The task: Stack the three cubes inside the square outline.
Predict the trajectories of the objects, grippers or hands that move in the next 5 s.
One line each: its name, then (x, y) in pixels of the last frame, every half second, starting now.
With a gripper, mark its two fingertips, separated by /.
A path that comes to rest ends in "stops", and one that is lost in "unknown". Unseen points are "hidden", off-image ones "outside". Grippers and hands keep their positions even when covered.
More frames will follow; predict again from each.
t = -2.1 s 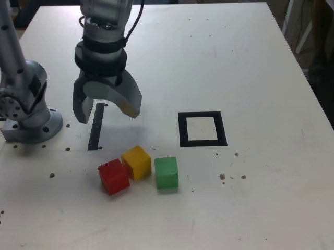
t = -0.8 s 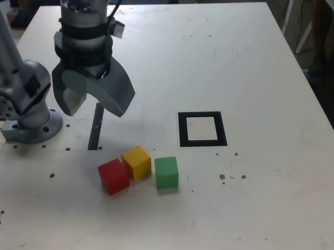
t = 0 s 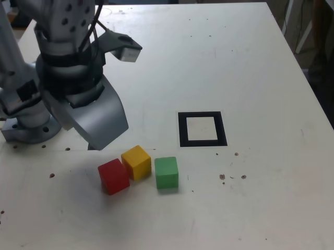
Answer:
red cube: (114, 177) (114, 177) (114, 177) hidden hidden hidden hidden (137, 112) (189, 110) (198, 116) (199, 119)
gripper: (115, 155)/(80, 123) (115, 182)/(84, 148) (114, 196)/(86, 161) (118, 202)/(97, 174) (118, 194)/(106, 178) (111, 191)/(99, 176) (93, 143)/(78, 130) (155, 128)/(136, 119) (201, 121)/(183, 117) (209, 129)/(191, 125) (207, 135)/(190, 131)

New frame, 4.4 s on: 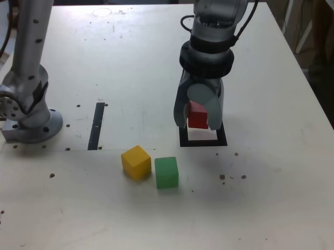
red cube: (198, 115) (199, 119) (200, 122) stops
gripper: (209, 128)/(190, 124) (208, 133)/(190, 129) (233, 139)/(188, 128) (229, 123)/(182, 113) (182, 125)/(137, 104) (149, 145)/(112, 114) (141, 177)/(107, 143) (140, 186)/(107, 152) (137, 187)/(106, 154) (131, 183)/(108, 158) (129, 170)/(118, 158)

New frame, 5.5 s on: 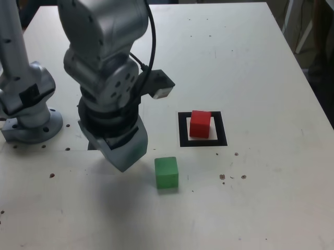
yellow cube: hidden hidden (167, 109) (188, 104) (196, 106) (202, 109) (204, 110) stops
gripper: (124, 158)/(115, 147) (143, 141)/(131, 132) (177, 122)/(162, 116) (197, 117)/(183, 112) (200, 122)/(186, 117) (228, 130)/(191, 117) (232, 132)/(187, 116) (217, 122)/(171, 106) (189, 158)/(150, 126) (179, 180)/(150, 141) (180, 191)/(154, 153)

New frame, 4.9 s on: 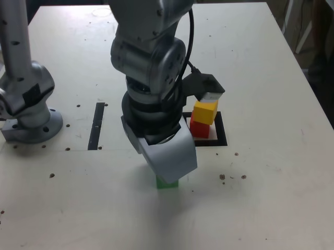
green cube: (166, 173) (166, 173) hidden hidden hidden hidden hidden (204, 77) (204, 83) (205, 89) (207, 92)
gripper: (179, 188)/(153, 150) (185, 195)/(160, 160) (175, 187)/(163, 172) (171, 183)/(162, 171) (164, 172)/(155, 160) (161, 119)/(149, 109) (201, 91)/(187, 85) (211, 87)/(197, 82) (211, 94)/(196, 90) (213, 99)/(199, 94) (244, 109)/(196, 93)

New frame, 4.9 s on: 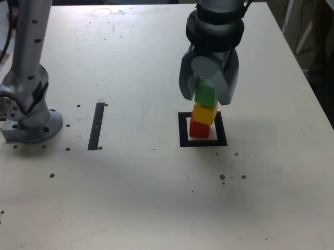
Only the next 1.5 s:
gripper: (244, 108)/(196, 93) (242, 110)/(194, 94) (205, 81)/(156, 66) (152, 94)/(104, 81)

